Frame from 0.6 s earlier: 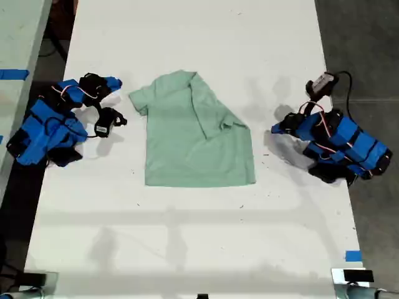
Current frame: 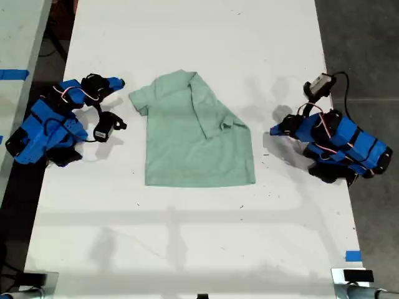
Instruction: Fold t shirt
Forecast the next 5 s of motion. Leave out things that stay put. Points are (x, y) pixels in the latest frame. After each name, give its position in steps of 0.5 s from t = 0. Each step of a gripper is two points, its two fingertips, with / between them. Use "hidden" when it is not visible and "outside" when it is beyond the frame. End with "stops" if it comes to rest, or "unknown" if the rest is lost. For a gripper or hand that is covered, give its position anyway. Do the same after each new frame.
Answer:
green t-shirt: (193, 135) (193, 135) (193, 136) (193, 136) (197, 138) (199, 141) stops
robot's left gripper: (124, 85)/(124, 85) (131, 80)/(142, 77) (130, 87)/(142, 85) (143, 85)/(143, 85) (188, 92)/(188, 92) (187, 79)/(195, 80) (143, 66)/(143, 66) (128, 81)/(128, 81) (122, 80)/(122, 80) (122, 84)/(122, 84) (123, 83)/(123, 83)

